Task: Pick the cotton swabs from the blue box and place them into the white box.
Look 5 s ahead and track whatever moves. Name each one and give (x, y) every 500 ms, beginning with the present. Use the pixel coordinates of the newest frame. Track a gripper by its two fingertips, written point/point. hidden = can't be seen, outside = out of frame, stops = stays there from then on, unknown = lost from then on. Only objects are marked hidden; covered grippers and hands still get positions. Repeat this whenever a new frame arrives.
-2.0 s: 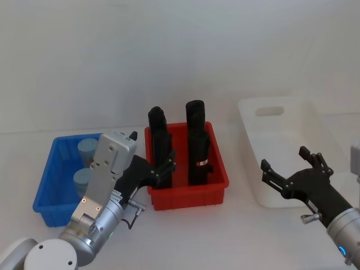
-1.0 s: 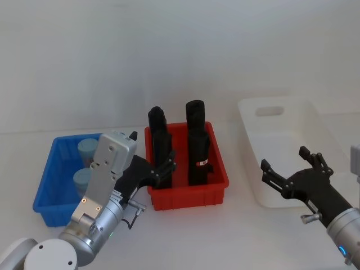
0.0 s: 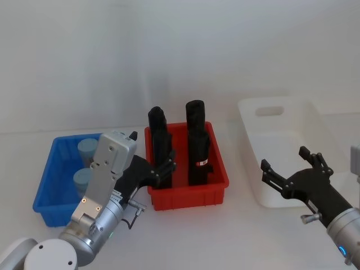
cotton swab jar with blue lid: (87, 186) (87, 186) (87, 186) hidden hidden (87, 186) (87, 185) (86, 185) (86, 184) (85, 180) (96, 164)
robot's left gripper: (135, 137)/(171, 154) (134, 137)/(171, 153) (126, 139)/(161, 154) (106, 148)/(140, 161) (85, 159)/(119, 169) (74, 166)/(107, 176) (70, 171)/(102, 180) (69, 173)/(100, 180) (73, 173)/(95, 178) (73, 166)/(94, 172) (84, 145)/(105, 153)

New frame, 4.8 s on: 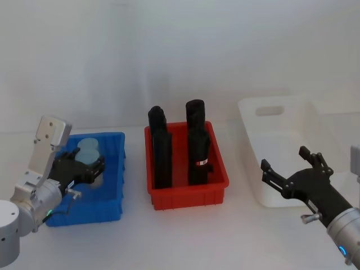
cotton swab jar with blue lid: (89, 168) (107, 158) (129, 152) (156, 157) (178, 161) (183, 163) (185, 163) (186, 163) (186, 163) (186, 163) (186, 159)
robot's left gripper: (78, 154)/(99, 161) (95, 137)/(116, 147) (118, 132)/(138, 146) (152, 135)/(171, 152) (173, 137)/(190, 157) (179, 138)/(196, 158) stops
robot's right gripper: (263, 163)/(300, 150) (263, 163)/(300, 150) (263, 163)/(300, 150) (263, 163)/(300, 150) (262, 164)/(299, 150) (243, 174)/(277, 155) (212, 195)/(241, 167) (185, 209)/(210, 175) (176, 199)/(201, 165) (172, 186)/(197, 156) (172, 173)/(189, 155)

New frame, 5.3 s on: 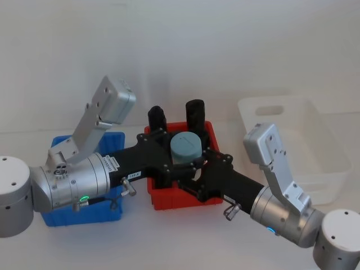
cotton swab jar with blue lid: (187, 157) (197, 152) (241, 143) (285, 132) (306, 133) (272, 160) (261, 159) stops
robot's left gripper: (178, 136)/(200, 162) (176, 134)/(201, 164) (176, 134)/(201, 164) (176, 134)/(201, 164) (176, 134)/(201, 164) (176, 134)/(201, 164) (176, 134)/(201, 164) (173, 133)/(199, 162) (162, 132)/(192, 158) (151, 133)/(184, 155) (138, 136)/(174, 154)
robot's right gripper: (173, 170)/(190, 152) (182, 165)/(200, 147) (224, 153)/(243, 139) (268, 139)/(289, 130) (290, 138)/(311, 132) (284, 141)/(316, 135) (287, 131)/(320, 125) (285, 134)/(318, 128) (279, 143)/(313, 135) (271, 153)/(307, 143) (264, 162)/(300, 149)

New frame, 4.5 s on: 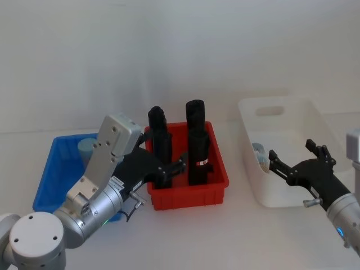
black folded umbrella: (199, 157) (199, 157) (199, 157) (199, 157) (199, 157) (199, 157) (198, 157) (197, 156) (196, 154) (201, 138) (218, 115)
robot's left gripper: (151, 133)/(184, 155) (138, 136)/(174, 154) (135, 137)/(171, 154) stops
robot's right gripper: (271, 153)/(307, 143) (264, 162)/(300, 149) (263, 163)/(300, 150) (262, 163)/(298, 149) (246, 161)/(279, 145) (217, 160)/(245, 142) (192, 156)/(217, 137) (182, 153)/(203, 136) (183, 145)/(194, 136) (189, 125)/(199, 117) (208, 101)/(219, 95)

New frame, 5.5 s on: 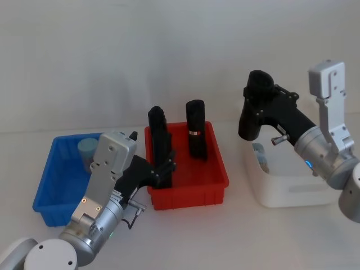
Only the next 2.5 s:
black folded umbrella: (255, 105) (279, 126) (291, 164) (296, 181) stops
robot's right gripper: (247, 90)/(259, 84) (271, 98)/(283, 93) (268, 107)/(295, 96) (267, 110)/(300, 97) stops

